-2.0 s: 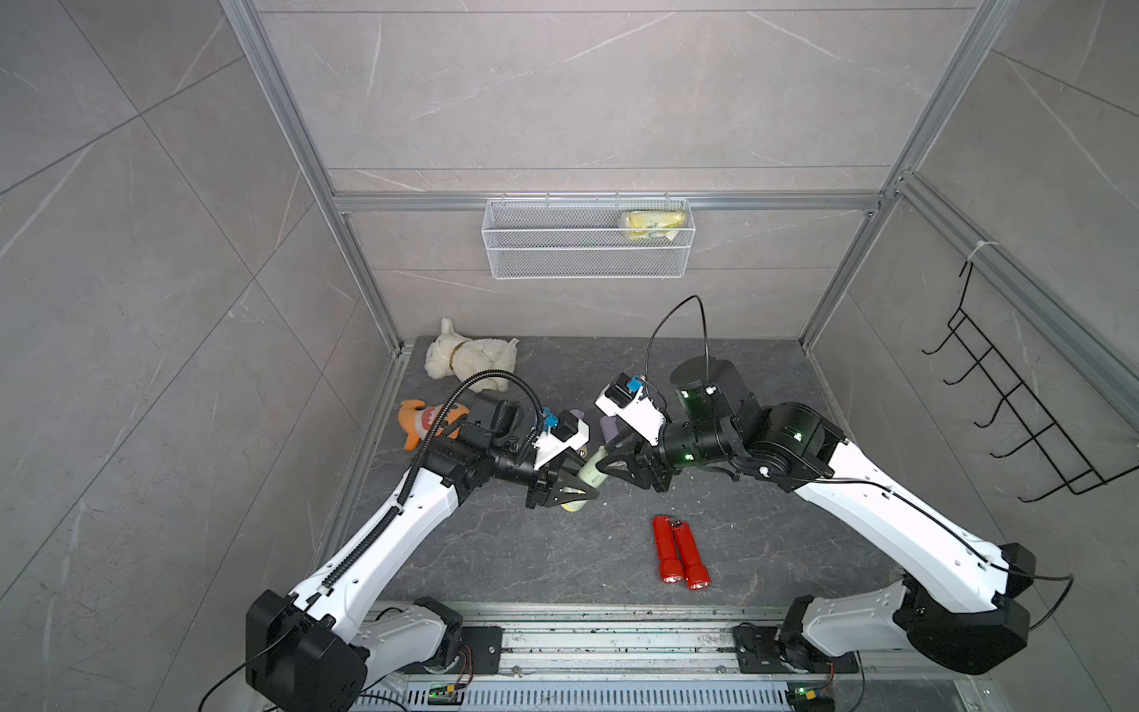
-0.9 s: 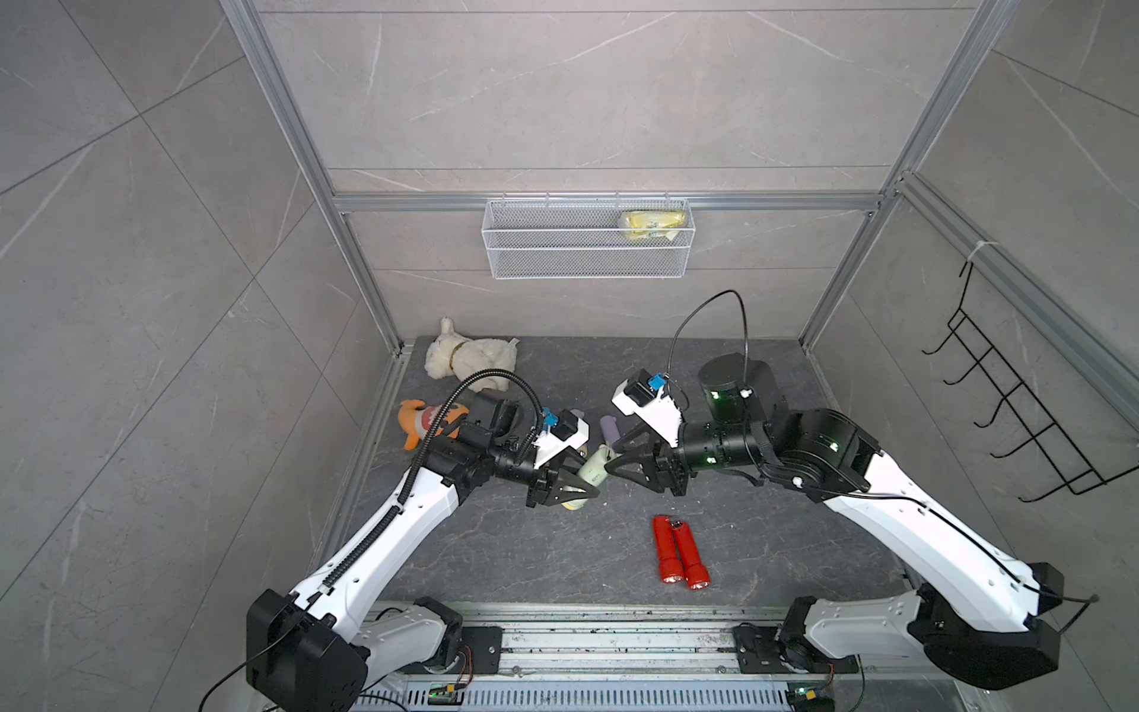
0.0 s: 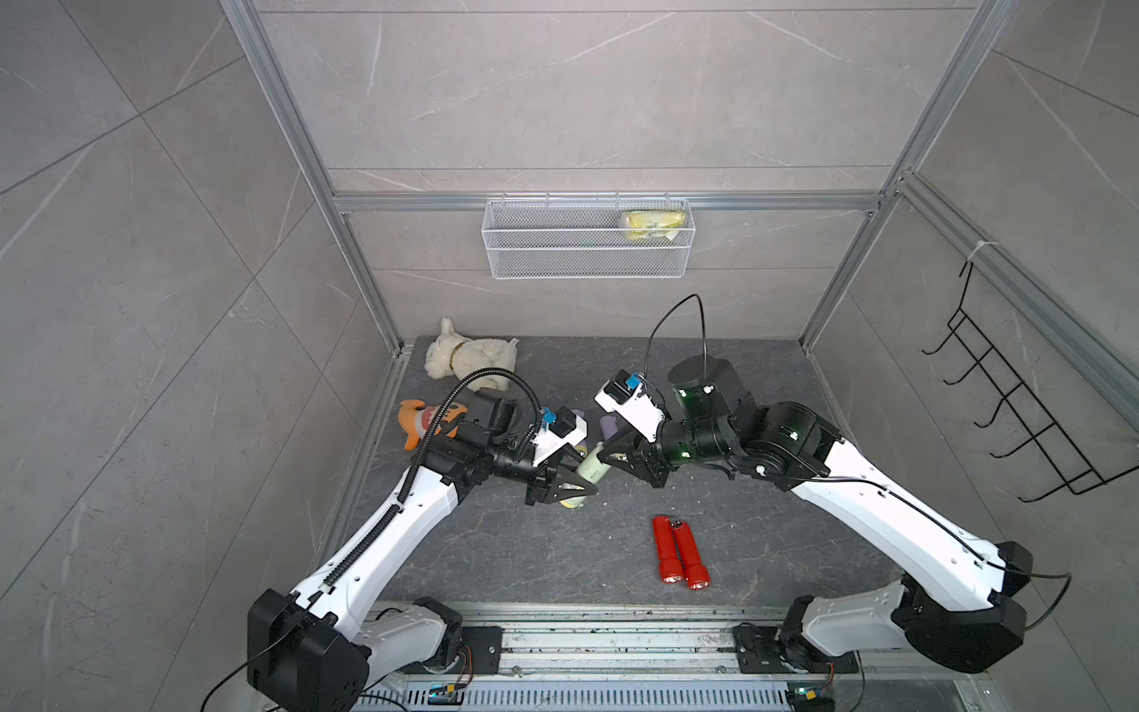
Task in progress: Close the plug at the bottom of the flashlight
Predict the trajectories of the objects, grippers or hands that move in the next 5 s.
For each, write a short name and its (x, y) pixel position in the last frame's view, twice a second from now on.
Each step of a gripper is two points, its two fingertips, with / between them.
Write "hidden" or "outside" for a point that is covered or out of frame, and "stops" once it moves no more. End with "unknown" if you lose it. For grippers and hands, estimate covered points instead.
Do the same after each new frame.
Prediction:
pale green flashlight: (586, 475) (585, 473) (584, 470) (578, 464) (556, 476) (536, 501) stops
robot's left gripper: (593, 475)/(593, 492) (591, 471)/(591, 489) (590, 469)/(590, 487) (586, 458)/(589, 473) (547, 480)/(561, 479) (530, 513)/(545, 510) (519, 513)/(561, 504) (520, 459)/(566, 456) (576, 461)/(604, 463) (609, 498)/(635, 502) (633, 532)/(664, 542)
robot's right gripper: (600, 457)/(605, 448) (600, 456)/(603, 450) (604, 458)/(604, 458) (639, 459)/(639, 459) (632, 458)/(633, 457) (631, 458)/(632, 457) (626, 460)/(627, 458) (618, 461)/(620, 458) (625, 434)/(627, 432) (638, 425)/(640, 424) (720, 412)/(722, 412)

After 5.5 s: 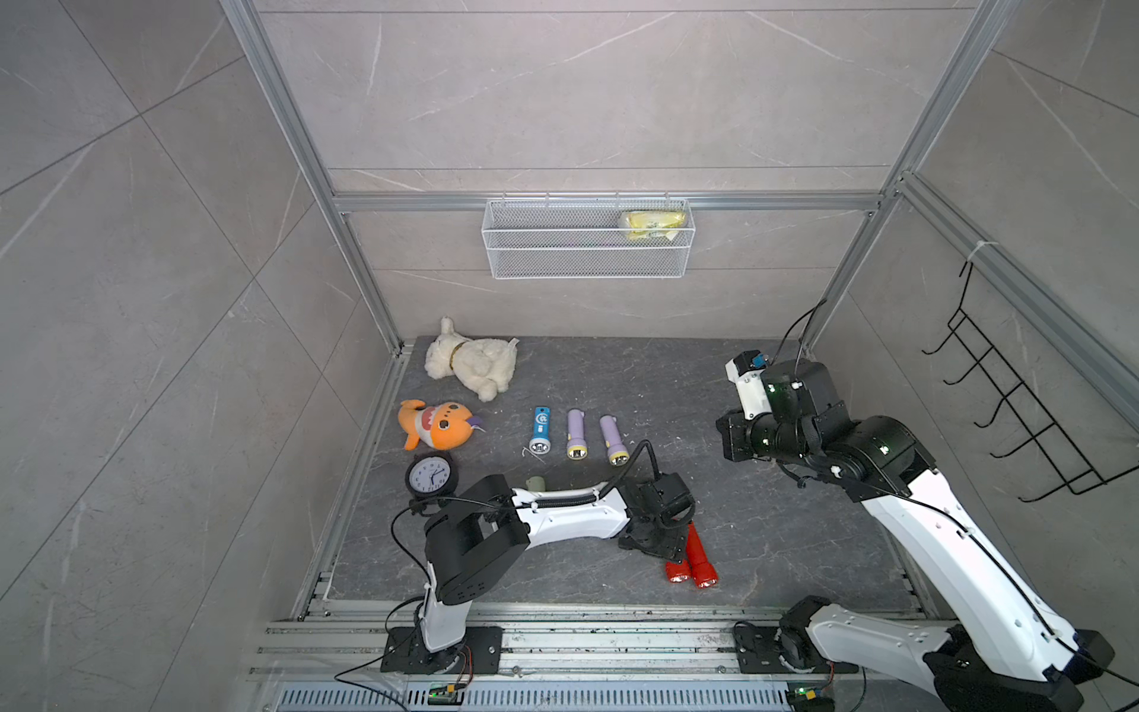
red flashlight: (671, 548) (662, 545) (644, 542) (631, 535) (622, 524) (612, 513) (607, 502) (621, 500) (623, 502) (616, 506) (611, 512)
robot's left gripper: (643, 541)/(677, 551) (639, 538)/(673, 547) (625, 538)/(652, 546) (615, 540)/(632, 546) (602, 522)/(617, 530) (607, 510)/(616, 526) (608, 499)/(614, 518) (627, 502)/(624, 522) (630, 506)/(623, 522) (625, 512)/(617, 528) (619, 520)/(611, 537)
robot's right gripper: (718, 424)/(720, 423) (720, 428)/(722, 428) (721, 429)/(722, 428) (721, 430)/(722, 429) (716, 430)/(717, 430) (688, 438)/(690, 437) (649, 454)/(655, 448) (632, 486)/(638, 464) (624, 481)/(634, 457) (630, 488)/(638, 466) (631, 496)/(633, 487)

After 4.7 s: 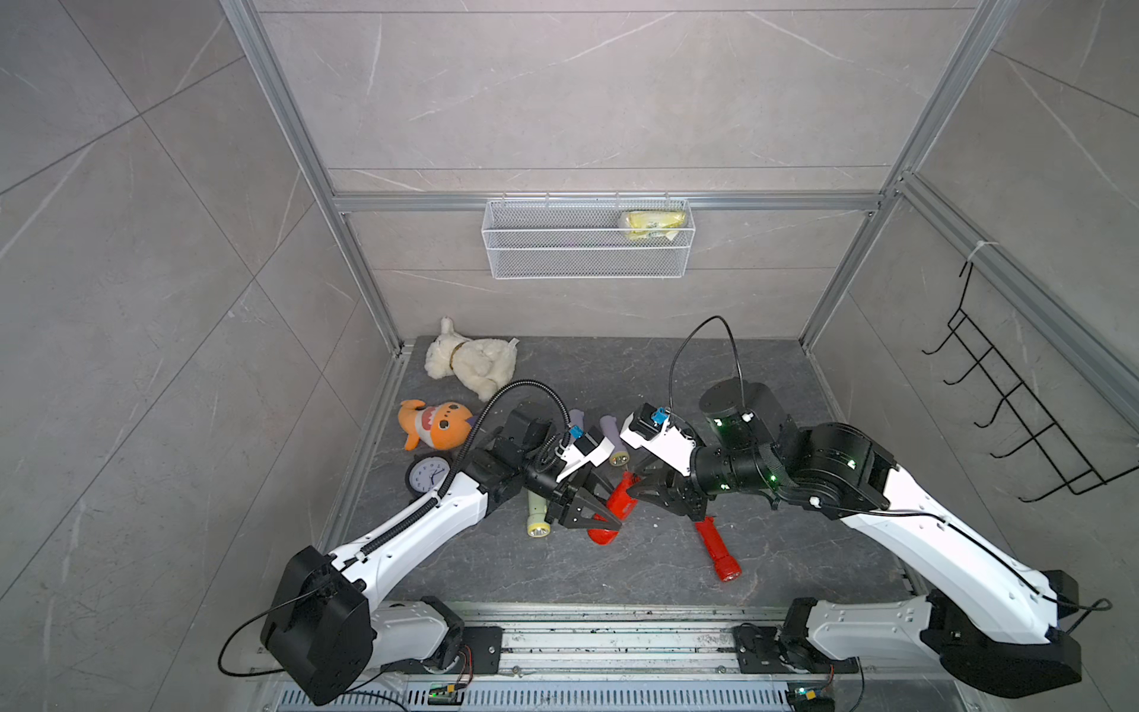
red flashlight: (614, 509) (609, 514) (605, 520) (608, 509) (610, 498) (600, 487) (596, 479) (593, 467) (589, 451) (584, 435) (581, 376)
robot's left gripper: (623, 515)/(615, 531) (617, 520)/(609, 537) (613, 525)/(603, 544) (612, 524)/(603, 544) (618, 503)/(609, 522) (608, 488)/(600, 505) (603, 483)/(594, 501) (607, 472)/(598, 492) (606, 472)/(597, 492) (602, 459)/(594, 479) (587, 373)/(582, 394)
robot's right gripper: (629, 491)/(635, 472) (633, 494)/(633, 494) (628, 508)/(632, 481) (613, 506)/(616, 481) (618, 491)/(623, 467) (612, 470)/(614, 463) (614, 484)/(620, 455) (609, 469)/(612, 440) (597, 463)/(598, 440) (602, 456)/(605, 433) (613, 454)/(618, 433)

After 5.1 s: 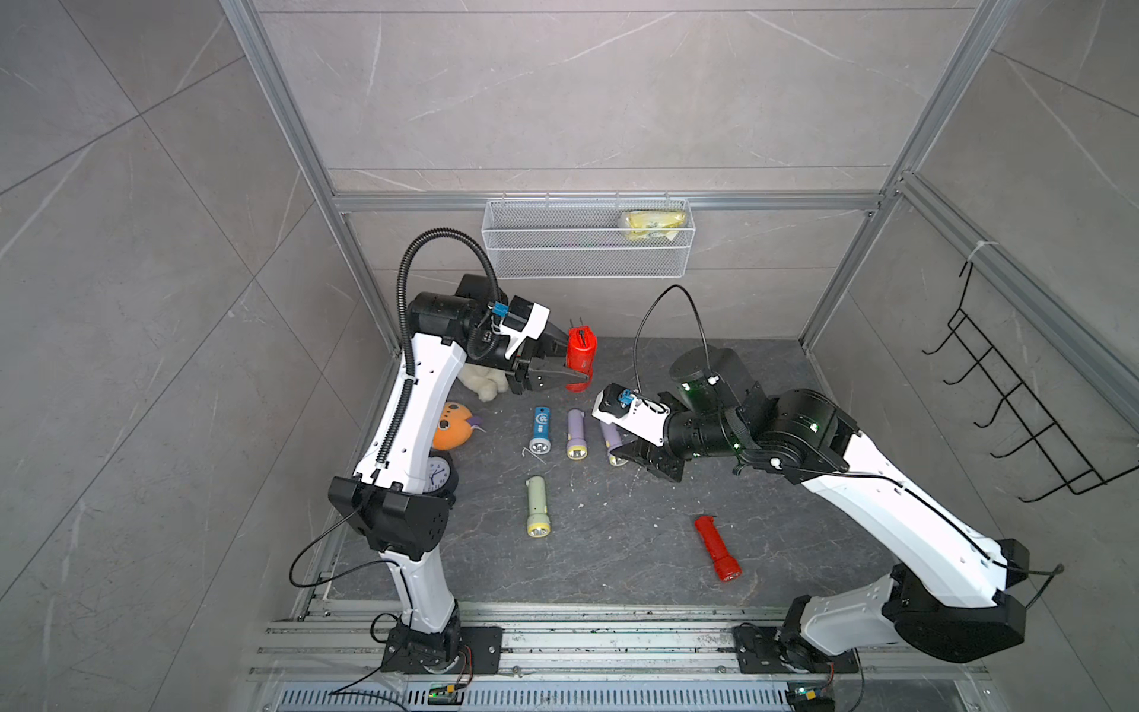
red flashlight: (580, 358) (602, 356) (573, 374) (588, 401) (592, 388) (587, 381) (582, 374) stops
robot's left gripper: (589, 356)/(583, 378) (610, 357)/(604, 373) (571, 372)/(582, 384) (578, 393)/(589, 406) (577, 379)/(591, 391) (572, 371)/(587, 381) (572, 365)/(586, 374) stops
robot's right gripper: (613, 451)/(618, 431) (620, 437)/(628, 420) (641, 408)/(653, 395) (629, 369)/(641, 364) (623, 369)/(635, 368) (613, 359)/(625, 364) (601, 366)/(611, 369) (608, 375)/(622, 375) (606, 375)/(619, 375) (601, 369)/(611, 368) (597, 367)/(607, 366)

